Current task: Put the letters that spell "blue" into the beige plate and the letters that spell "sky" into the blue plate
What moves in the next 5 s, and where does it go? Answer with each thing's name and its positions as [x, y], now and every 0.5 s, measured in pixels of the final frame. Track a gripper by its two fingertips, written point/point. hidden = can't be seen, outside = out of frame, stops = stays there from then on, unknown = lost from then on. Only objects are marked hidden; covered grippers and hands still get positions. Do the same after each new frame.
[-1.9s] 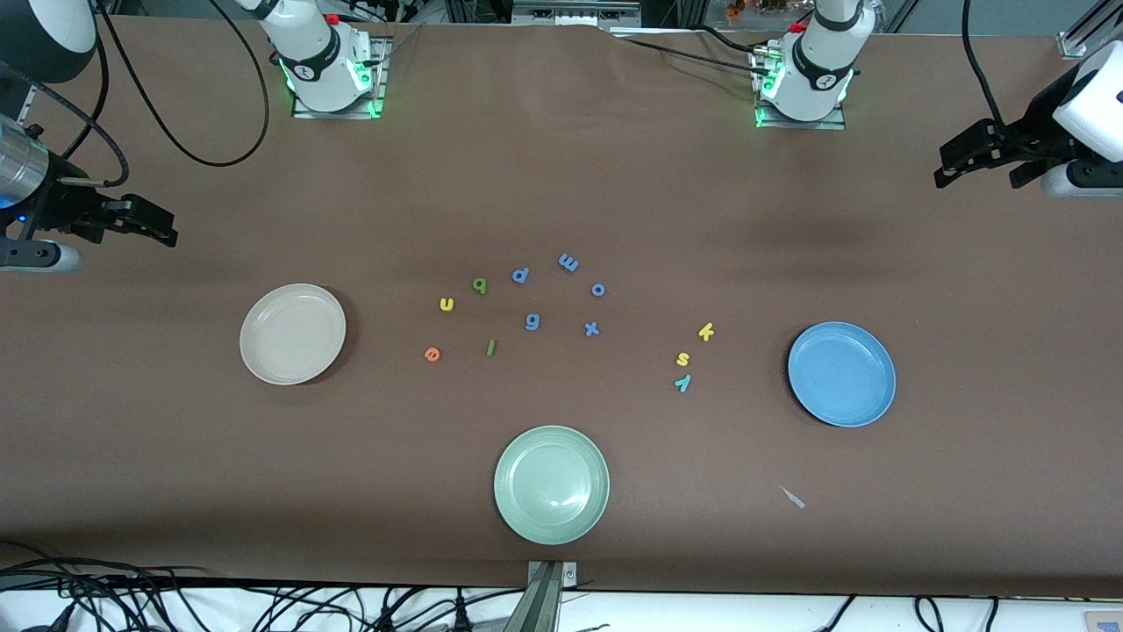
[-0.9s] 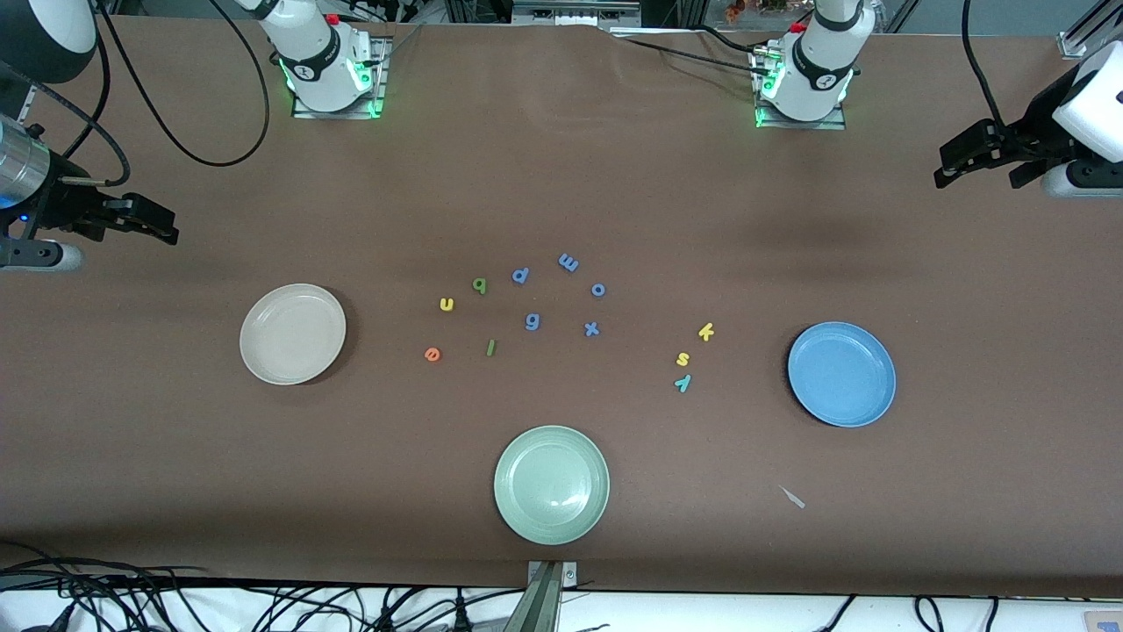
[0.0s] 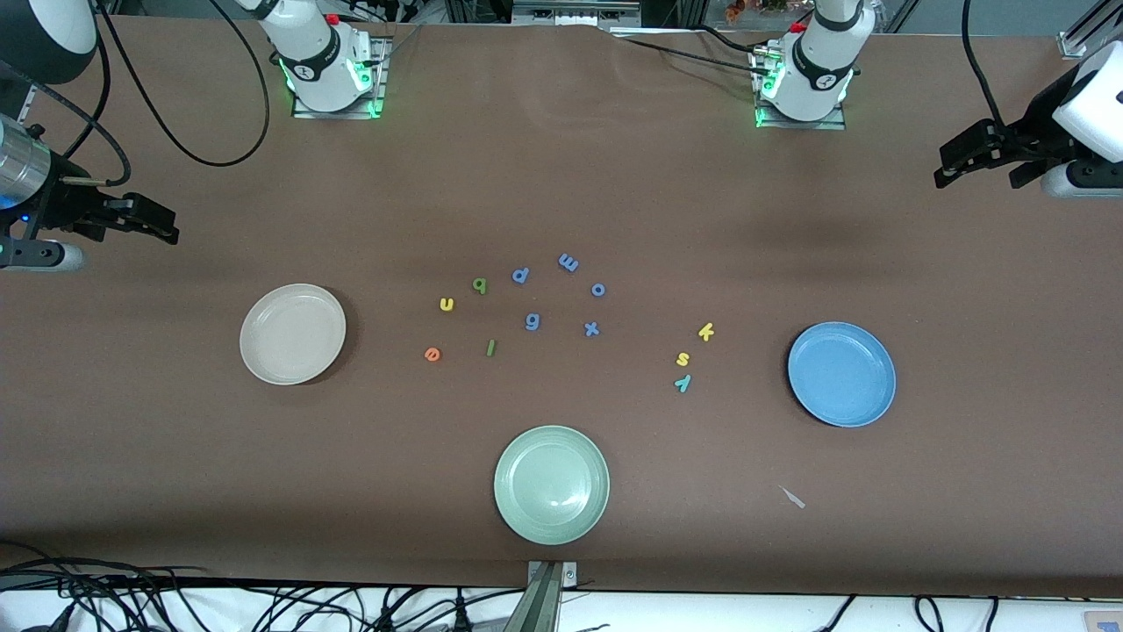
robot's left gripper: [939, 180]/[1008, 180] [938, 180]/[1007, 180] [934, 179]/[1003, 180] [919, 175]/[989, 179] [929, 180]/[1000, 182] [930, 203]/[998, 202] [846, 231]/[911, 239] [784, 282]/[841, 292] [719, 316]/[768, 327] [696, 323]/[741, 335] [684, 326]/[723, 337]
robot's right gripper: [107, 236]/[174, 238] [118, 240]/[185, 239] [179, 253]/[241, 247] [311, 288]/[366, 281] [403, 290]/[452, 285] [454, 286]/[499, 283] [453, 281]/[496, 278] [460, 283]/[493, 281] [471, 286]/[484, 286] [432, 297]/[445, 297] [331, 311]/[345, 311]

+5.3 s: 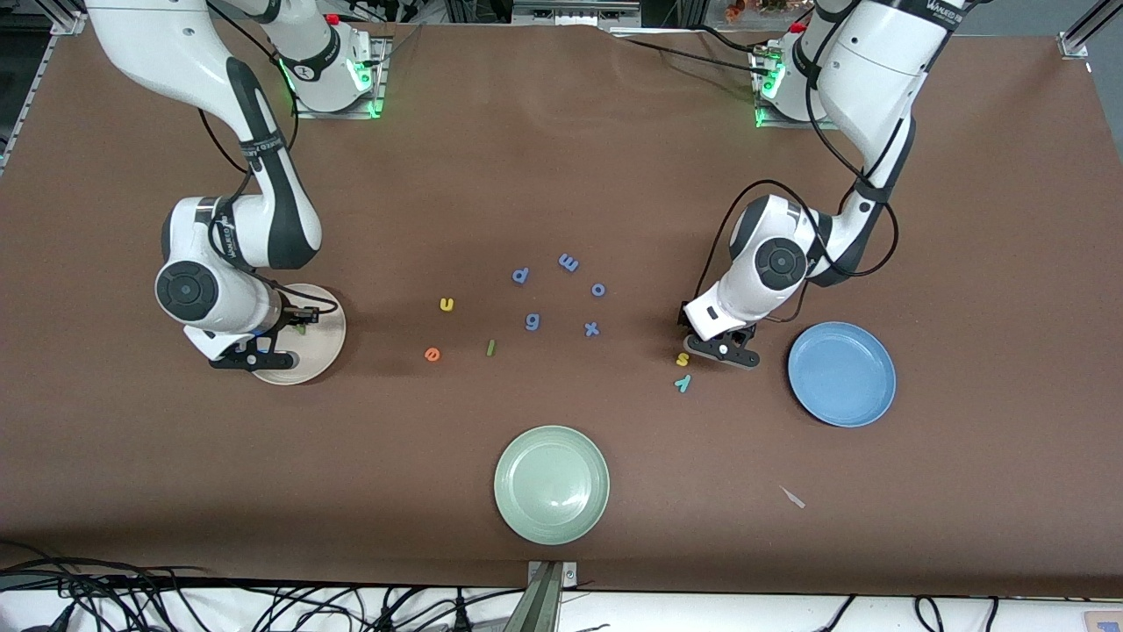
robot's left gripper: [689, 329]/[714, 336] [695, 330]/[710, 335] [741, 335]/[757, 340] [839, 332]/[855, 337] [823, 331]/[858, 343] [706, 323]/[742, 336] [666, 343]/[697, 352] [667, 350]/[691, 357] [666, 353]/[689, 360] [681, 362]/[692, 365] [804, 350]/[815, 354]
robot's right gripper: [287, 319]/[305, 320] [303, 328]/[351, 332] [393, 333]/[438, 344] [452, 332]/[495, 349] [468, 333]/[508, 349] [486, 340]/[503, 347] [491, 344]/[496, 346] [472, 345]/[476, 347] [411, 333]/[415, 334] [310, 327]/[315, 327] [288, 318]/[303, 316]

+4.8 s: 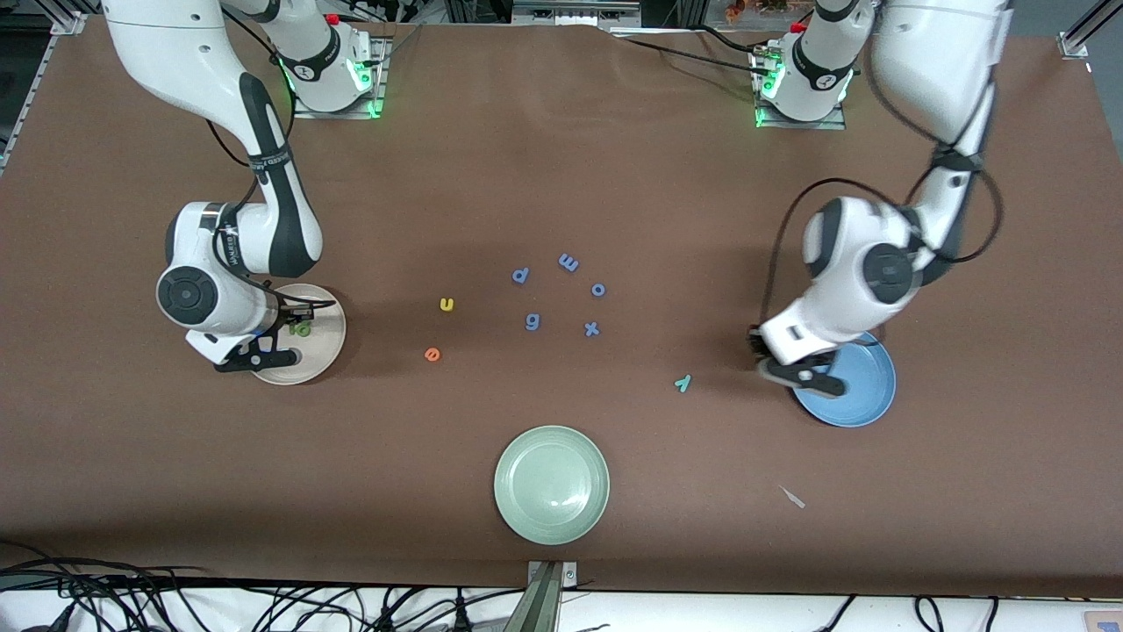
yellow letter u: [446, 304] [446, 304] [446, 304] [446, 304] [446, 304] [448, 305] [445, 310] [383, 314] [325, 327] hidden hidden
teal letter y: [683, 383] [683, 383] [683, 383] [683, 383] [683, 383] hidden hidden hidden hidden [842, 372] [842, 374]
robot's left gripper: [762, 358]/[773, 361] [815, 341]/[826, 345] [802, 338]/[834, 351] [730, 342]/[764, 359] [676, 364]/[709, 380] [670, 375]/[695, 387] [678, 383]/[689, 388] [777, 359]/[789, 365] [857, 361]/[869, 366] [843, 359]/[869, 371] [846, 329]/[895, 350]
robot's right gripper: [289, 320]/[295, 320] [309, 313]/[348, 313] [394, 288]/[440, 295] [417, 289]/[461, 297] [432, 294]/[471, 301] [441, 299]/[462, 303] [442, 304]/[454, 307] [376, 307]/[389, 308] [309, 317]/[323, 317] [291, 330]/[339, 332] [373, 333]/[418, 343]

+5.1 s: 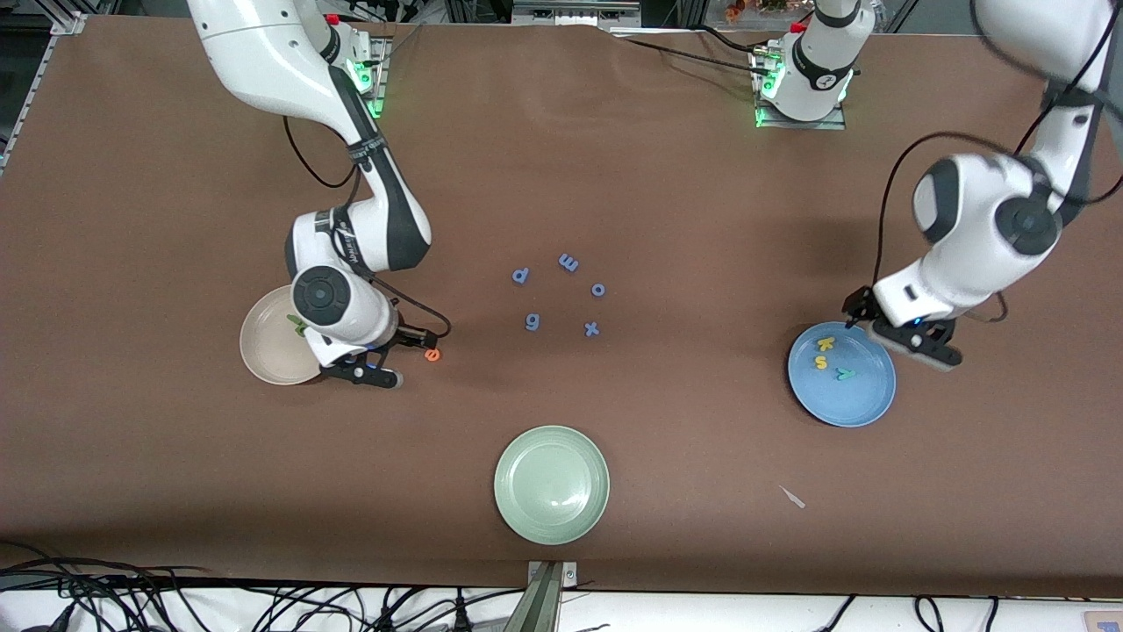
orange letter e: [432, 355] [432, 355] [432, 355] [432, 355] hidden hidden hidden [302, 353] stops
robot's left gripper: [850, 323]/[901, 344] [888, 230]/[949, 254] [949, 144]/[1023, 160] [927, 192]/[1001, 206] [935, 184]/[1009, 197] [933, 179]/[1006, 185] [932, 177]/[1004, 181] [936, 184]/[1009, 189] [938, 195]/[1013, 200] stops
robot's right gripper: [378, 334]/[424, 344] [405, 343]/[448, 355] [420, 347]/[451, 356] [431, 350]/[443, 354] [402, 351]/[415, 354] [310, 337]/[324, 337] [293, 329]/[323, 328] [280, 328]/[330, 325] [252, 310]/[305, 306] [188, 272]/[249, 264] [133, 228]/[201, 221]

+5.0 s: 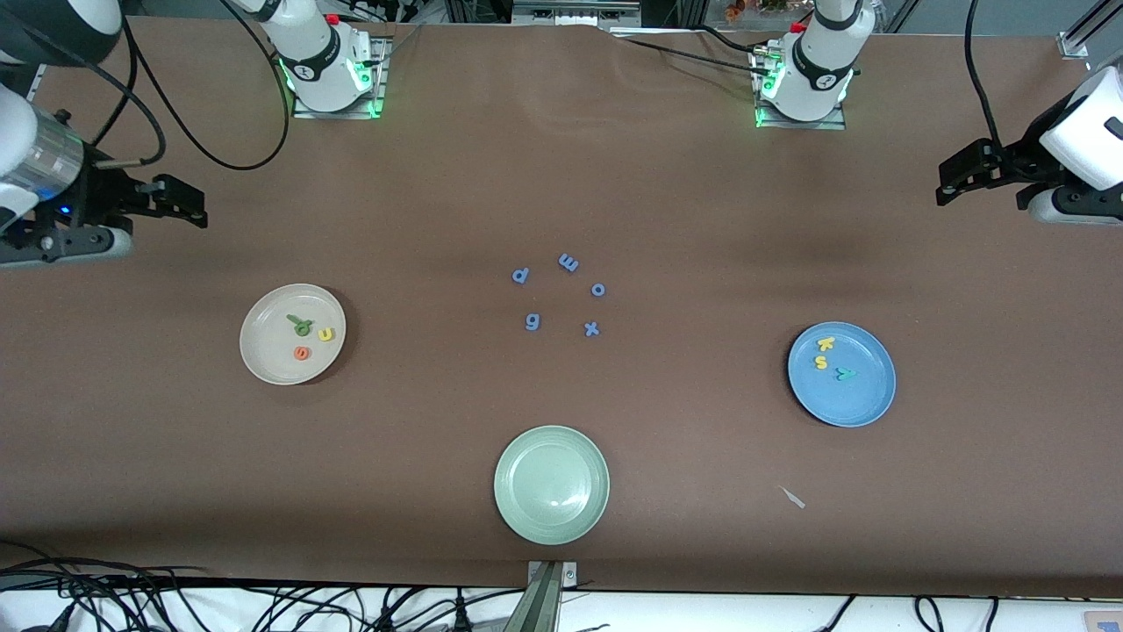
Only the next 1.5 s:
robot's right gripper: [134, 229]/[202, 222] [101, 225]/[169, 223] [93, 227]/[161, 226] [99, 234]/[167, 232]

